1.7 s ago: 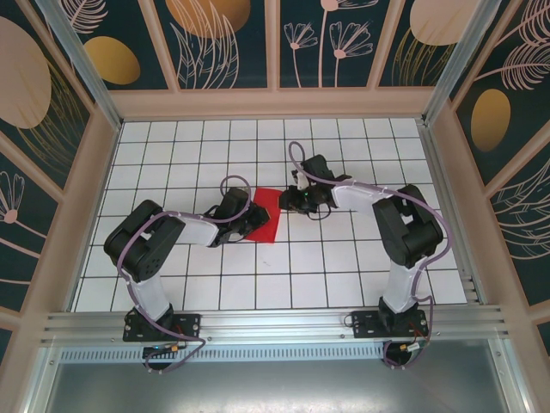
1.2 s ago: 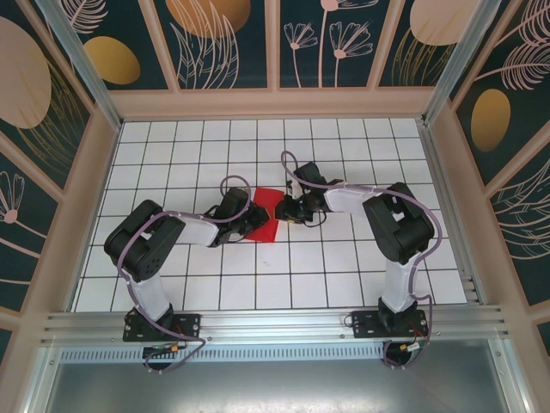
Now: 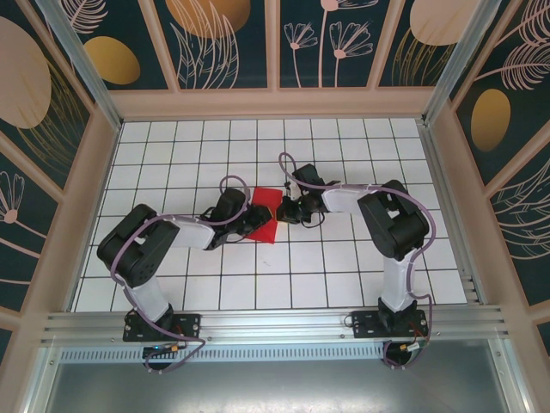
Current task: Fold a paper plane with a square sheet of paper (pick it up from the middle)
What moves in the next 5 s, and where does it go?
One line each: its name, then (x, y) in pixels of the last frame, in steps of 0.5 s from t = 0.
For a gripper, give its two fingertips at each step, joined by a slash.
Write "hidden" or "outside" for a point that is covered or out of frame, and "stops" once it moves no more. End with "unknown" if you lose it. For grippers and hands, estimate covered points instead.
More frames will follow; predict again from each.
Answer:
robot's left gripper: (267, 218)/(271, 215) (269, 225)/(272, 223) (270, 228)/(272, 227) (269, 231)/(270, 230) (269, 230)/(270, 230) (269, 230)/(270, 230) (269, 225)/(271, 224) (261, 213)/(263, 212) (258, 218)/(259, 217) (250, 217)/(254, 215) (242, 209)/(247, 205)
robot's right gripper: (277, 219)/(278, 220) (277, 219)/(278, 220) (277, 218)/(277, 218) (276, 217)/(277, 217) (276, 206)/(279, 207) (273, 218)/(275, 218) stops

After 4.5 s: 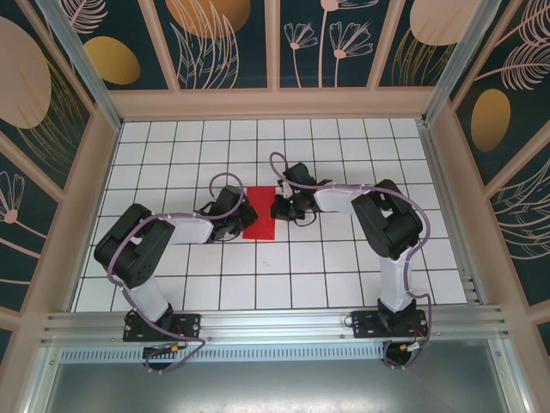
robot's left gripper: (250, 217)/(253, 215) (242, 209)/(247, 205) (254, 208)/(257, 206) (249, 212)/(251, 211) stops
robot's right gripper: (273, 217)/(274, 217) (273, 216)/(274, 217) (273, 216)/(274, 216) (273, 215)/(274, 215) (264, 207)/(266, 207) (260, 220)/(261, 220) (261, 224)/(262, 224) (259, 226)/(260, 226) (265, 230)/(266, 230) (267, 231)/(268, 231) (274, 236)/(275, 236)

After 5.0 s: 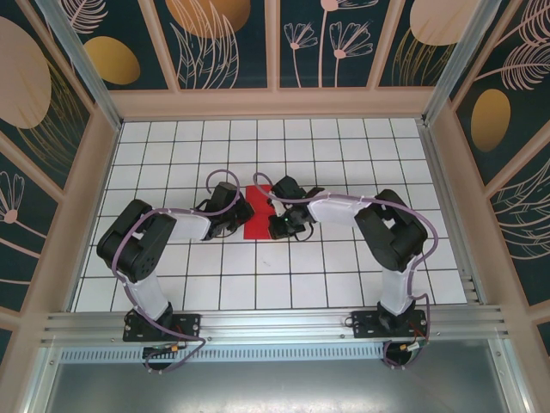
red paper sheet: (260, 212) (260, 212) (260, 212) (260, 212) (260, 212) (260, 211) (260, 211) (260, 210) (239, 200) (218, 190) (233, 194)
robot's left gripper: (249, 213)/(250, 211) (249, 213)/(250, 211) (249, 213)/(250, 211) (249, 213)/(250, 211) (250, 212)/(252, 210) (247, 209)/(256, 202) (249, 216)/(258, 209) (256, 209)/(259, 207) (248, 197)/(249, 196) (219, 174)/(221, 174) (243, 198)/(245, 199)
robot's right gripper: (274, 236)/(275, 236) (263, 219)/(264, 219) (264, 228)/(265, 228) (275, 240)/(276, 240) (270, 210)/(271, 210) (276, 212)/(277, 212) (276, 211)/(278, 211) (276, 207)/(279, 208) (292, 180)/(300, 183) (316, 184)/(330, 193) (322, 181)/(338, 193)

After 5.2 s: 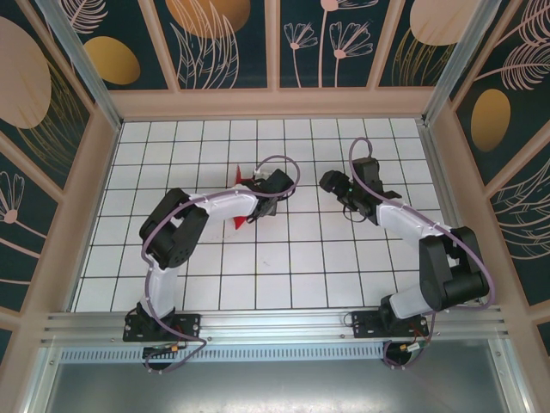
red paper sheet: (247, 198) (252, 198) (253, 198) (253, 199) (260, 200) (270, 200) (270, 199) (269, 200) (266, 205) (266, 211) (265, 209)
robot's left gripper: (253, 202)/(258, 202) (266, 195)/(283, 196) (228, 193)/(250, 185) (216, 202)/(239, 189) (232, 198)/(250, 189) (251, 195)/(261, 190) (257, 196)/(265, 192) (257, 198)/(265, 194) (258, 198)/(264, 194) (254, 205)/(260, 202) (253, 206)/(259, 204)
robot's right gripper: (325, 181)/(341, 193) (319, 181)/(335, 193) (275, 194)/(292, 202) (258, 212)/(266, 216) (281, 214)/(282, 214) (284, 210)/(286, 211) (279, 209)/(285, 212) (283, 215)/(286, 217) (284, 224)/(285, 224) (287, 222)/(289, 223) (277, 216)/(278, 216)

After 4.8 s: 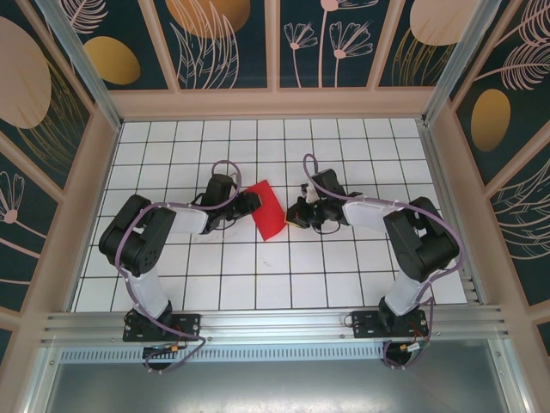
robot's right gripper: (286, 220)/(286, 220) (266, 212)/(266, 212) (266, 215)/(266, 216) (264, 214)/(265, 214) (260, 211)/(261, 211) (261, 211)/(261, 212) (262, 212)/(263, 212) (262, 212)/(263, 212) (262, 213)/(263, 214) (259, 212)/(262, 214) (257, 211)/(262, 213)

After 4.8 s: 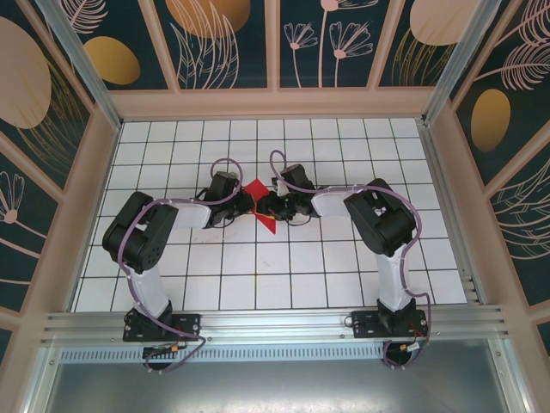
robot's left gripper: (248, 204)/(251, 202) (252, 203)/(255, 201) (255, 211)/(258, 210) stops
robot's right gripper: (256, 211)/(262, 214) (262, 213)/(263, 213) (262, 213)/(263, 213) (262, 213)/(263, 213) (263, 213)/(263, 213) (263, 213)/(263, 213) (263, 213)/(263, 213) (267, 215)/(268, 215) (271, 226)/(272, 226) (272, 229)/(273, 229) (276, 222)/(277, 223)

